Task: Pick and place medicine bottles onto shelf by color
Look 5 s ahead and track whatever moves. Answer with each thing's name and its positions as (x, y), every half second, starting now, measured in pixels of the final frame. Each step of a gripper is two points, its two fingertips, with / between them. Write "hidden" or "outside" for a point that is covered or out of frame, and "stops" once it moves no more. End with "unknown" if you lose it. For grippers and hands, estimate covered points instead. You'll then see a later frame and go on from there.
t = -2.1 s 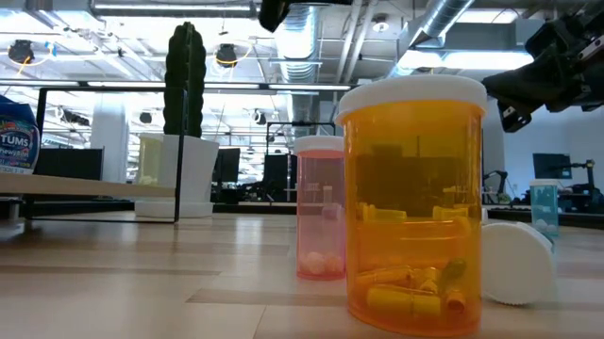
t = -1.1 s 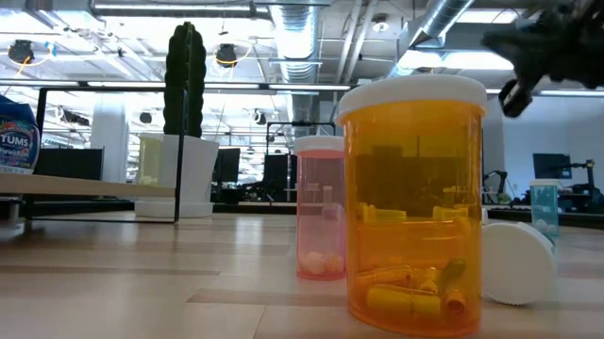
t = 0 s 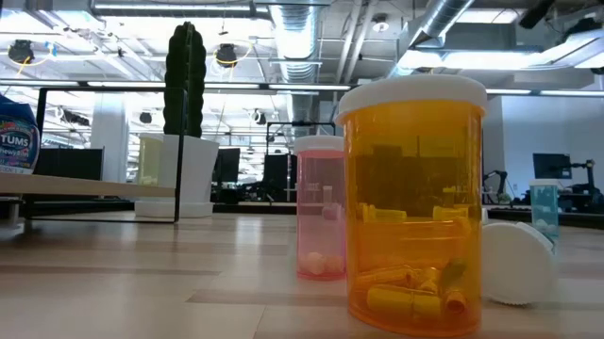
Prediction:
robot's right gripper: outside outside outside outside (444, 14)/(444, 22) outside (457, 10)/(457, 20) (530, 73)/(531, 82) (556, 132)/(556, 137) (552, 139)/(551, 143) (547, 140)/(547, 151)

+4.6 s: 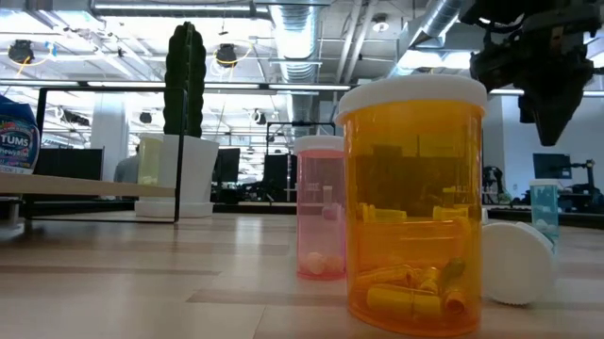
blue pill bottle: (545, 208) (545, 208) (545, 208) (545, 208) (545, 208) (514, 200) (437, 179) (360, 159) (321, 163) (306, 183) (292, 202)
robot's right gripper: (547, 140)/(547, 145) (548, 139)/(548, 152) (531, 143)/(536, 157) (542, 172)/(544, 178) (549, 197)/(547, 198) (543, 192)/(542, 193) (450, 130)/(453, 138) (347, 125)/(355, 135) (302, 154)/(312, 160) (297, 186)/(308, 189) (291, 196)/(303, 198)

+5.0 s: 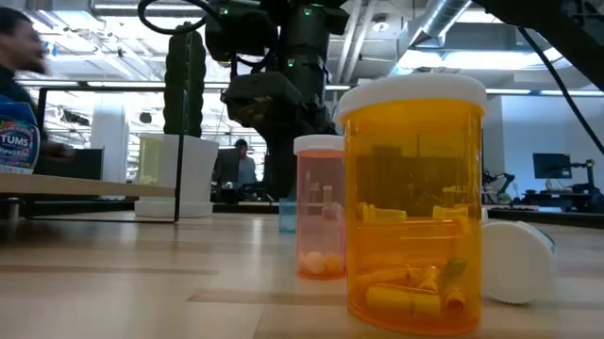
yellow pill bottle: (389, 186) (389, 186) (389, 186) (389, 186) (390, 185) (394, 176) (397, 171) hidden hidden hidden hidden
robot's right gripper: (291, 196)/(303, 198) (323, 125)/(332, 136) (398, 130)/(390, 130) (420, 186)/(411, 186) (395, 217)/(388, 217) (398, 231)/(393, 230) (415, 148)/(410, 151) (417, 38)/(413, 47) outside outside outside

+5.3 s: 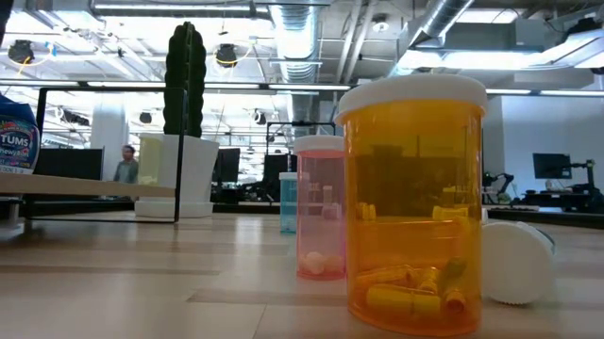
yellow pill bottle: hidden hidden (376, 5) (208, 39) (41, 17) hidden hidden hidden hidden hidden hidden
robot's left gripper: outside outside outside (211, 39)/(218, 27) outside outside outside outside outside outside outside

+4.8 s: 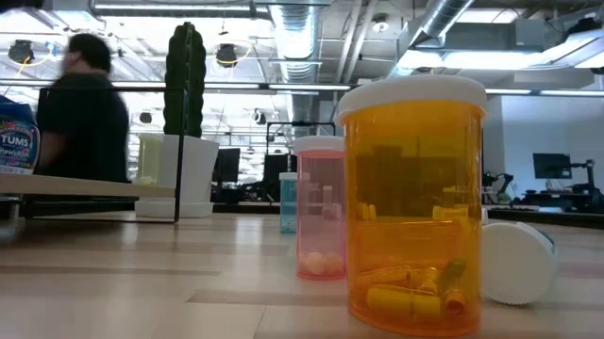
robot's left gripper: outside (69, 24)/(100, 9) (248, 19)/outside (295, 107)/(312, 89) (294, 158)/(308, 151) (295, 162)/(303, 156) (294, 163)/(299, 160) (291, 192)/(295, 193) (292, 194)/(296, 196) (287, 190)/(289, 189) (285, 190)/(287, 189)
robot's right gripper: outside outside/(514, 16) (535, 46)/(527, 62) (541, 46)/(529, 62) (535, 50)/(524, 65) stops

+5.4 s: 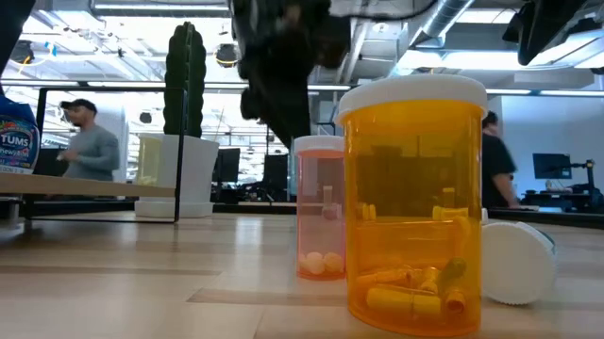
blue pill bottle: (302, 163) (198, 102) (88, 120) (72, 144) (73, 148) (61, 148) (61, 146) (64, 146) (63, 147) (61, 149) (59, 150)
wooden shelf with black frame: (91, 162) (91, 162) (91, 162) (91, 162) (93, 162) (103, 163) stops
robot's left gripper: (295, 148)/(299, 141) (170, 71)/(169, 62) (76, 117)/(81, 113) (68, 135)/(73, 132) (70, 139)/(70, 136) (58, 140)/(50, 138) (62, 137)/(55, 134) (66, 136)/(60, 133) (57, 145)/(51, 142) (54, 145)/(48, 142) (55, 141)/(46, 137)

